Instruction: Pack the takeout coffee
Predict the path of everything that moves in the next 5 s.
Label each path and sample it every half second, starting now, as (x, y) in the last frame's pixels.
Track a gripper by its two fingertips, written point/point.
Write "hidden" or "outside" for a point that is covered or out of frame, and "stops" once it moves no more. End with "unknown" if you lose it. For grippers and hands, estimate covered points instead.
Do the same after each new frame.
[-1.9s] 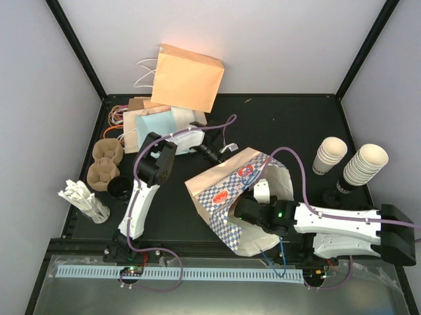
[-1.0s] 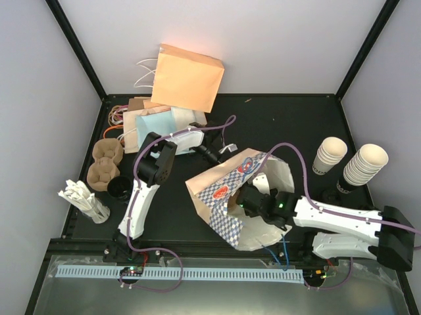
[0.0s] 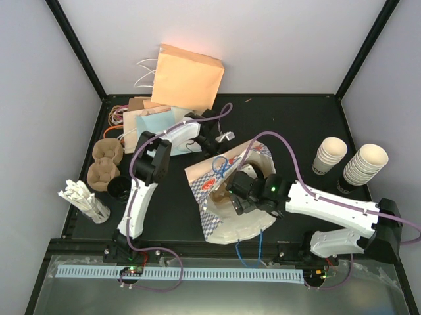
blue checkered paper bag: (233, 192) (234, 188) (241, 189) (249, 190) (238, 181) (225, 170) (223, 168) (224, 168) (224, 168) (224, 168) (233, 156)
brown pulp cup carrier: (225, 188) (226, 185) (234, 189) (244, 198) (234, 191) (230, 188) hidden hidden hidden hidden hidden
left gripper: (222, 156)/(218, 159) (218, 152)/(214, 156) (222, 158)/(218, 161) (228, 166)/(223, 169) (222, 160)/(217, 163) (220, 148)/(215, 152) (203, 132)/(202, 138) (195, 140)/(194, 146) (190, 160)/(189, 165) (183, 162)/(182, 167) (182, 161)/(180, 166)
right gripper: (239, 185)/(232, 194) (243, 182)/(235, 191) (247, 177)/(240, 185) (251, 180)/(244, 188) (248, 179)/(241, 186) (243, 170)/(236, 177) (245, 154)/(238, 159) (251, 142)/(244, 146) (252, 135)/(247, 139) (258, 134)/(253, 138) (267, 124)/(262, 128)

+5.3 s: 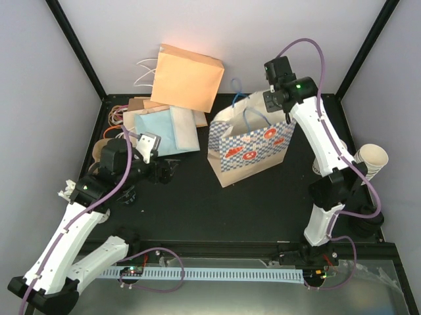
left gripper: (181, 161)/(180, 166) (179, 168)/(178, 173) (178, 172)/(177, 177) (179, 174)/(178, 179) (180, 176)/(179, 180) (181, 176)/(180, 180) (182, 174)/(181, 179) stops
right gripper: (279, 109)/(274, 113) (285, 108)/(279, 113) (288, 114)/(282, 118) (289, 123)/(284, 127) (290, 132)/(285, 136) (297, 139)/(295, 142) (309, 143)/(309, 146) (318, 147)/(322, 150) (318, 148)/(322, 150) (319, 149)/(322, 151) (320, 146)/(324, 148)

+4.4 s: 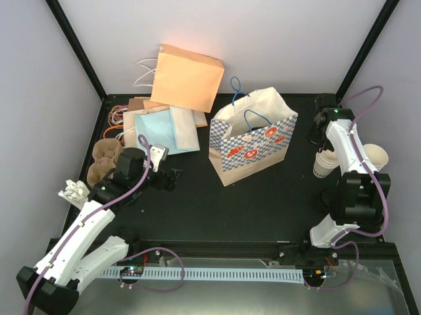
short stack of white cups: (328, 161) (326, 156) (325, 152) (328, 158) (327, 158) (322, 161) stops
white paper cup: (331, 153) (332, 151) (334, 148) (332, 150) hidden (326, 152) (330, 143) (310, 141) (282, 165) (253, 191) (241, 203)
right gripper: (318, 150)/(322, 152) (320, 146)/(323, 148) (322, 143)/(325, 145) (317, 142)/(321, 144) (313, 142)/(316, 143) (313, 144)/(316, 146) (318, 134)/(321, 136) (298, 133)/(301, 135) (269, 160)/(272, 161) (240, 189)/(244, 188) (227, 205)/(230, 203)

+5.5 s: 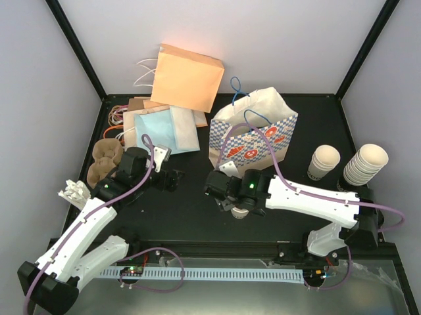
black cup lid: hidden hidden hidden (330, 198) (330, 198) (330, 198) (330, 198) (330, 198) (328, 195) (312, 188) (270, 190)
right gripper: (226, 203)/(231, 200) (254, 190)/(259, 187) (287, 196)/(293, 192) (315, 201)/(322, 196) (319, 204)/(326, 198) (322, 206)/(326, 198) (323, 206)/(327, 200) (324, 205)/(327, 199) (323, 201)/(326, 195) (308, 194)/(311, 188) (266, 195)/(268, 188)

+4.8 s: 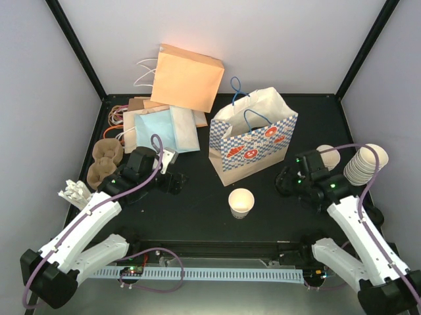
black cup lid: (285, 184) (247, 194) (241, 198) stops
left gripper: (189, 177)/(187, 182) (190, 178)/(188, 183) (198, 180)/(197, 184) (207, 182)/(205, 186) (215, 185)/(214, 188) (217, 186)/(216, 189) (217, 186)/(216, 189) (217, 186)/(216, 189) (218, 187)/(217, 190) (221, 190)/(220, 194) (224, 194)/(222, 198)
right gripper: (282, 190)/(285, 183) (244, 198)/(247, 192) (239, 202)/(242, 197) (238, 203)/(242, 199) (237, 204)/(241, 201) (236, 205)/(241, 201) (236, 205)/(241, 201) (235, 205)/(240, 201) (236, 204)/(240, 200) (240, 198)/(243, 194) (245, 192)/(245, 187)

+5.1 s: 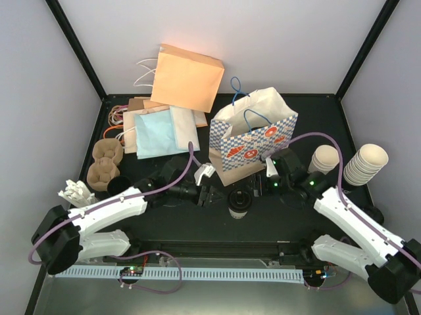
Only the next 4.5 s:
right gripper: (247, 191)/(246, 185) (248, 194)/(248, 189) (250, 197)/(250, 191) (251, 197)/(250, 192) (252, 198)/(251, 193) (252, 199)/(251, 194) (253, 198)/(252, 193) stops

